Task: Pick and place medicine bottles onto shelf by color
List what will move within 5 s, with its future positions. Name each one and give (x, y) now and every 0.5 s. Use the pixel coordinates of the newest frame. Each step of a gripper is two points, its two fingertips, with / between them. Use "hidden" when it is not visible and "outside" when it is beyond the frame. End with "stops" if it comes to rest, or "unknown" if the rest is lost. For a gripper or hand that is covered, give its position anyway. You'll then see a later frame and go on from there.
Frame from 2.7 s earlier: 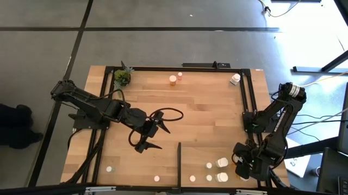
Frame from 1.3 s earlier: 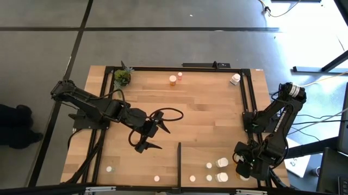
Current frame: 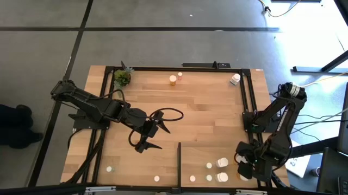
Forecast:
robot's left gripper: (170, 134)/(162, 148) (170, 134)/(162, 148) (170, 134)/(162, 148) (170, 134)/(162, 148) (167, 135)/(160, 149) (156, 148)/(150, 163) (144, 154)/(141, 169) (152, 167)/(148, 181) (156, 170)/(152, 185) (159, 172)/(154, 187) (160, 172)/(155, 185)
robot's right gripper: (238, 165)/(242, 155) (237, 157)/(241, 148) (232, 153)/(236, 144) (222, 144)/(226, 133) (219, 145)/(222, 134) stops

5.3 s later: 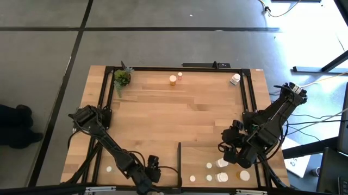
robot's left gripper: (160, 171)/(156, 185) (161, 171)/(157, 185) (160, 171)/(157, 184) (160, 172)/(158, 183) (160, 173)/(159, 181) (160, 174)/(159, 179) (160, 175)/(159, 179) (158, 172)/(157, 176) (162, 139)/(163, 144) (172, 106)/(173, 109) (176, 107)/(177, 111)
robot's right gripper: (219, 145)/(222, 134) (219, 145)/(222, 134) (219, 145)/(222, 134) (219, 145)/(222, 134) (219, 145)/(222, 134) (219, 145)/(222, 134) (219, 145)/(222, 134) (219, 145)/(222, 134) (219, 145)/(222, 134) (217, 141)/(220, 131) (211, 130)/(216, 120)

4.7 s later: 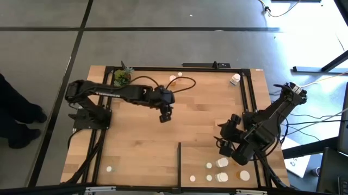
robot's left gripper: (172, 104)/(173, 108) (180, 110)/(181, 114) (181, 114)/(182, 117) (182, 114)/(182, 117) (182, 114)/(182, 117) (182, 113)/(182, 118) (182, 111)/(183, 118) (182, 106)/(183, 114) (175, 105)/(176, 113) (163, 117)/(164, 126) (157, 125)/(158, 134)
robot's right gripper: (214, 137)/(218, 126) (210, 126)/(215, 117) (208, 119)/(214, 110) (209, 127)/(214, 117) (212, 134)/(216, 125) (212, 134)/(216, 125) (212, 134)/(216, 125) (211, 134)/(216, 125) (210, 135)/(215, 125) (210, 136)/(214, 126) (208, 135)/(212, 125)

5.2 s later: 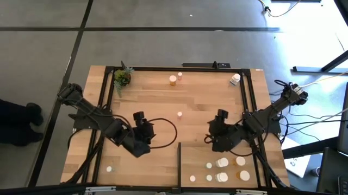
robot's left gripper: (154, 125)/(155, 134) (152, 125)/(154, 134) (152, 124)/(154, 132) (152, 117)/(155, 126) (152, 116)/(155, 124) (151, 116)/(154, 125) stops
robot's right gripper: (206, 134)/(208, 123) (192, 123)/(192, 113) (184, 117)/(184, 108) (180, 118)/(179, 110) (179, 119)/(178, 110) (179, 118)/(178, 111) (179, 117)/(178, 112) (179, 116)/(178, 112) (179, 117)/(179, 113) (184, 122)/(184, 118) (190, 131)/(190, 126)

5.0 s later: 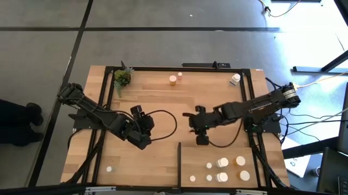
robot's left gripper: (150, 118)/(153, 126) (151, 118)/(153, 127) (152, 119)/(154, 127) (152, 119)/(155, 128) (154, 132)/(154, 141) (154, 140)/(153, 150) stops
robot's right gripper: (190, 131)/(190, 126) (193, 152)/(192, 146) (193, 164)/(192, 159) (192, 167)/(191, 162) (192, 167)/(191, 162) (192, 167)/(191, 161) (193, 168)/(190, 160) (191, 170)/(188, 161) (189, 166)/(187, 157) (199, 152)/(198, 144) (197, 157)/(197, 148)

